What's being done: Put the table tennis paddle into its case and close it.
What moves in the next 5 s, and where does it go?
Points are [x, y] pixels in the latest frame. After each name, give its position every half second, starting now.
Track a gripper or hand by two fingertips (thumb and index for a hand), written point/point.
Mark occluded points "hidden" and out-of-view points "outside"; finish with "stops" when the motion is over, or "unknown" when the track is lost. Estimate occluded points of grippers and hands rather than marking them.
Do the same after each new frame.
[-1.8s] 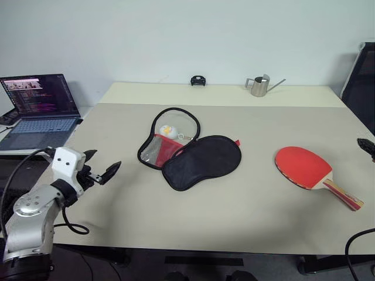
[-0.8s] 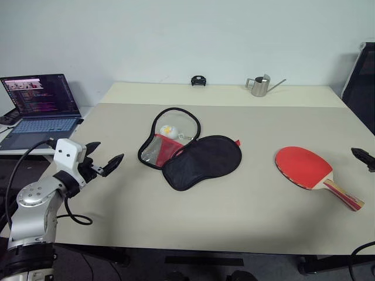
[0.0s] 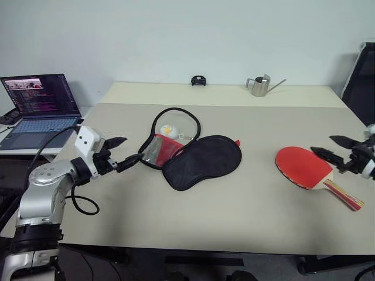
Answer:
red and black paddle case: [186, 150] [186, 150] [184, 150] [182, 150] [181, 149] [181, 149] [182, 147] [189, 149] [198, 153] [204, 154] [208, 154]
left gripper: [127, 139]/[144, 154] [147, 140]/[158, 159] [152, 142]/[161, 162] [155, 143]/[164, 164] [156, 142]/[164, 163] [156, 141]/[164, 162] [156, 141]/[165, 162] [158, 142]/[166, 163] [161, 143]/[169, 163] [165, 141]/[173, 162] [169, 141]/[177, 162]
right gripper: [311, 147]/[329, 136] [249, 166]/[262, 152] [232, 171]/[246, 161] [217, 173]/[229, 166] [206, 171]/[213, 166] [201, 171]/[205, 168] [205, 169]/[208, 166] [219, 166]/[222, 163] [237, 158]/[239, 155] [249, 154]/[251, 151] [254, 152]/[255, 149]

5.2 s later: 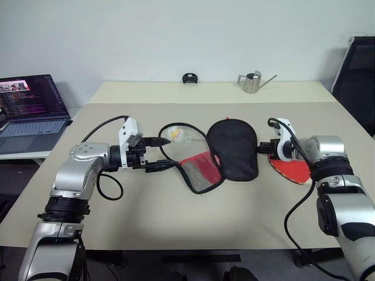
red table tennis paddle: [306, 170] [306, 170] [306, 170] [306, 170] [306, 170] [305, 171] [308, 167] [287, 136] [239, 134] [241, 138] [234, 139]
left gripper: [171, 142]/[179, 163] [174, 141]/[181, 162] [182, 140]/[189, 162] [197, 140]/[202, 163] [201, 141]/[203, 167] [219, 140]/[219, 168] [211, 140]/[215, 167] [187, 137]/[193, 160] [182, 136]/[189, 159] stops
right gripper: [255, 150]/[257, 148] [261, 146]/[266, 145] [277, 152]/[292, 148] [309, 175]/[326, 166] [316, 191]/[330, 179] [317, 188]/[327, 180] [321, 186]/[330, 180] [295, 157]/[306, 153] [243, 153]/[252, 148] [241, 156]/[250, 151] [235, 157]/[243, 152]

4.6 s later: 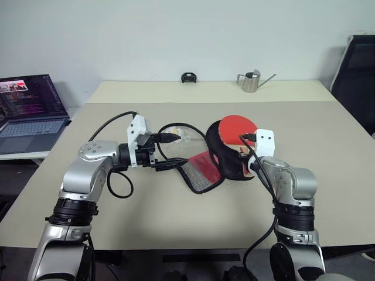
red table tennis paddle: [238, 138] [233, 140] [229, 141] [230, 142] [232, 142] [235, 142] stops
red and black paddle case: [207, 154] [206, 154] [206, 154] [206, 154] [207, 154] [210, 154] [210, 154] [219, 150] [233, 147] [237, 149] [237, 149]
left gripper: [181, 138]/[189, 160] [182, 138]/[190, 161] [183, 139]/[191, 162] [171, 140]/[181, 159] [155, 141]/[168, 156] [148, 144]/[163, 156] [157, 148]/[171, 160] [181, 143]/[194, 157] [213, 130]/[225, 146] [216, 128]/[228, 145] [197, 129]/[208, 148]
right gripper: [239, 156]/[247, 152] [233, 157]/[242, 153] [225, 159]/[238, 153] [227, 156]/[245, 145] [235, 152]/[251, 138] [248, 157]/[259, 137] [258, 157]/[265, 134] [263, 154]/[271, 131] [270, 153]/[281, 131] [270, 154]/[283, 135] [258, 153]/[273, 139]

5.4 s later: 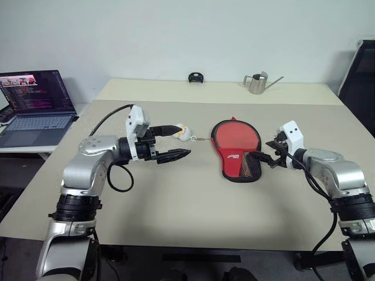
red table tennis paddle: [237, 142] [234, 142] [231, 143] [228, 142] [228, 143] [231, 154] [234, 168] [237, 182] [238, 185] stops
red and black paddle case: [237, 149] [234, 149] [231, 149] [228, 148] [228, 150] [231, 161] [234, 176] [238, 192] [240, 196] stops
white duck zipper charm: [182, 132] [179, 133] [175, 134] [173, 135] [175, 133] [179, 132] [186, 140] [194, 147] [196, 149] stops
left gripper: [182, 129]/[191, 151] [181, 125]/[190, 146] [181, 124]/[189, 146] [178, 126]/[186, 149] [170, 143]/[176, 166] [173, 154]/[176, 179] [179, 163]/[179, 190] [185, 172]/[183, 201] [186, 173]/[184, 202] [186, 171]/[185, 200] [186, 170]/[186, 198]
right gripper: [248, 153]/[265, 143] [243, 155]/[261, 147] [239, 155]/[251, 151] [236, 156]/[243, 154] [233, 158]/[239, 156] [237, 169]/[242, 167] [243, 185]/[247, 182] [248, 201]/[253, 198] [252, 203]/[259, 199] [254, 202]/[266, 195] [257, 200]/[272, 191]

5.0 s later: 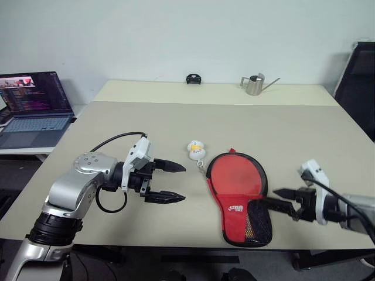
white duck zipper charm: [197, 150] [197, 150] [197, 150] [197, 150] [197, 149] [199, 149] [197, 147] [196, 144] [197, 141] [199, 137] hidden
left gripper: [186, 170]/[186, 198] [172, 150]/[179, 172] [165, 139]/[178, 154] [186, 132]/[200, 143] [189, 146]/[203, 157] [197, 149]/[205, 155] [195, 148]/[201, 153] [194, 146]/[200, 150] [194, 141]/[201, 146] [195, 137]/[202, 141] [211, 133]/[216, 137]
right gripper: [257, 200]/[272, 191] [223, 182]/[233, 162] [220, 184]/[231, 169] [215, 185]/[227, 169] [214, 184]/[226, 169] [215, 181]/[229, 167] [219, 180]/[232, 165] [217, 180]/[230, 166] [213, 181]/[227, 167] [210, 182]/[224, 167] [210, 185]/[226, 171]

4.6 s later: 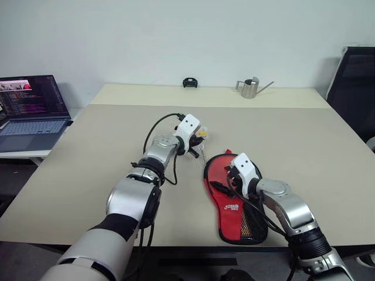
red table tennis paddle: [236, 186] [237, 187] [238, 187] [238, 187] [238, 187] [238, 188] [240, 188] [241, 188] stops
red and black paddle case: [237, 197] [238, 198] [240, 198] [240, 198] [239, 198] [239, 199] [241, 200] [243, 200] stops
white duck zipper charm: [201, 134] hidden hidden hidden hidden [218, 142] [218, 142] [220, 142] stops
white handheld controller: hidden hidden [22, 117] [27, 135] [26, 146] hidden hidden hidden hidden hidden hidden
left gripper: [197, 134]/[204, 138] [214, 133]/[219, 137] [230, 132]/[235, 136] [228, 137]/[233, 141] [223, 142]/[230, 147] [210, 132]/[221, 143] [196, 128]/[207, 146] [220, 152]/[225, 176] [226, 158]/[232, 182] [233, 165]/[239, 187] [238, 170]/[246, 192]
right gripper: [210, 182]/[224, 167] [211, 186]/[226, 172] [212, 190]/[227, 176] [211, 191]/[228, 177] [210, 191]/[227, 177] [211, 188]/[228, 176] [226, 190]/[241, 176] [246, 184]/[258, 165] [251, 179]/[263, 161] [256, 174]/[269, 156] [260, 169]/[272, 152]
human hand: outside outside [31, 97]/[35, 108] [41, 117]/[56, 133] [42, 129]/[56, 146] outside outside outside outside outside outside

